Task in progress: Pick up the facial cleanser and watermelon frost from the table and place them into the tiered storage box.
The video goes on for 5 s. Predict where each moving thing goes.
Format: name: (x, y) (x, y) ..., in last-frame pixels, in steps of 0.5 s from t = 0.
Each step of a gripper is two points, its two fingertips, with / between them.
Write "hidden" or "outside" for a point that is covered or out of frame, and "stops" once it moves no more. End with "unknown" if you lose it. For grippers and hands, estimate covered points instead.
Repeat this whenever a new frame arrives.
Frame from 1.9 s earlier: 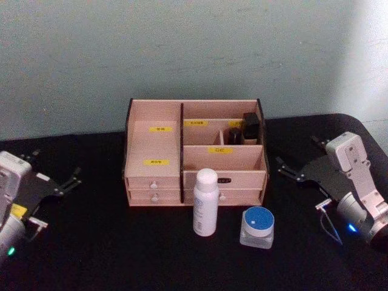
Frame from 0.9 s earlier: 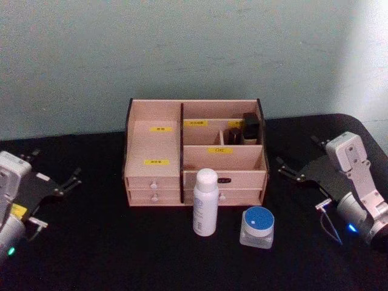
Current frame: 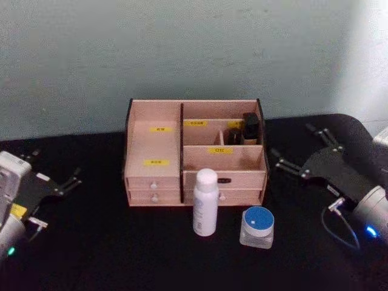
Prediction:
white cleanser bottle: (206, 202) (206, 202) (206, 202) (206, 202) (206, 202) (206, 202) (206, 202) (206, 202) (206, 201) (207, 185) (208, 141)
robot's right gripper: (274, 152)/(306, 129) (240, 198)/(265, 166) (217, 216)/(239, 184) (202, 215)/(224, 184) (193, 208)/(216, 180) (190, 205)/(213, 178) (190, 205)/(214, 178) (194, 200)/(209, 182) (194, 199)/(208, 183) (194, 187)/(208, 170) (198, 130)/(214, 115)

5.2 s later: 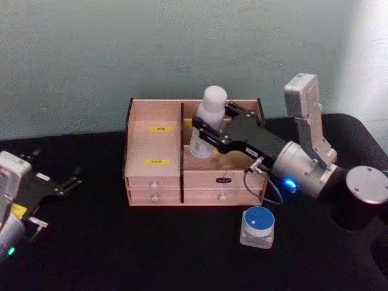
white cleanser bottle: (208, 122) (207, 111) (208, 113) (209, 120) (209, 124) (208, 126) stops
robot's right gripper: (196, 117)/(213, 103) (195, 107)/(212, 94) (197, 108)/(214, 96) (198, 117)/(214, 105) (199, 119)/(215, 108) (196, 121)/(218, 106) (195, 119)/(222, 99) (210, 110)/(239, 87) (245, 153)/(271, 126) (252, 205)/(274, 176) (249, 223)/(270, 194)

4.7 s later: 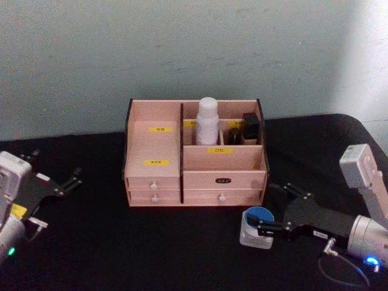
clear jar with blue lid: (257, 228) (257, 228) (257, 228) (257, 228) (257, 228) (257, 228) (257, 228) (257, 228) (258, 227) (255, 224) (243, 210)
robot's right gripper: (250, 216)/(272, 187) (248, 226)/(269, 198) (247, 231)/(268, 203) (248, 231)/(268, 204) (248, 233)/(268, 207) (246, 233)/(267, 207) (247, 232)/(267, 207) (247, 231)/(267, 207) (249, 228)/(264, 210) (249, 228)/(264, 209) (240, 217)/(254, 196)

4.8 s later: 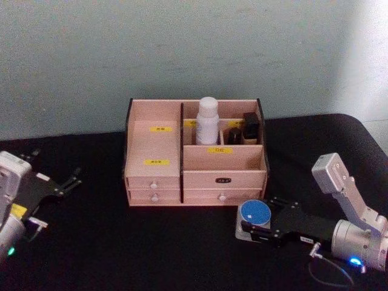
clear jar with blue lid: (253, 221) (228, 194) (203, 167) (181, 147) (164, 143) (156, 144) (155, 144) (155, 144) (154, 145) stops
robot's right gripper: (245, 223)/(260, 203) (226, 201)/(239, 179) (196, 171)/(210, 148) (171, 147)/(187, 126) (154, 144)/(169, 125) (146, 145)/(162, 127) (145, 143)/(161, 127) (145, 143)/(161, 127) (143, 146)/(164, 124) (143, 147)/(165, 123) (152, 145)/(174, 118)

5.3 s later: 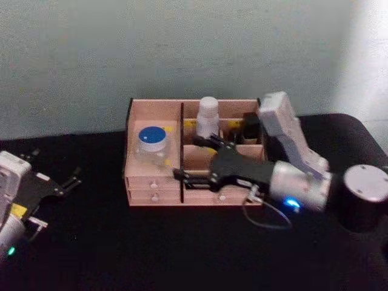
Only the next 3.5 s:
robot's right gripper: (176, 172)/(195, 140) (260, 147)/(290, 124) (299, 147)/(335, 134) (295, 154)/(330, 140) stops

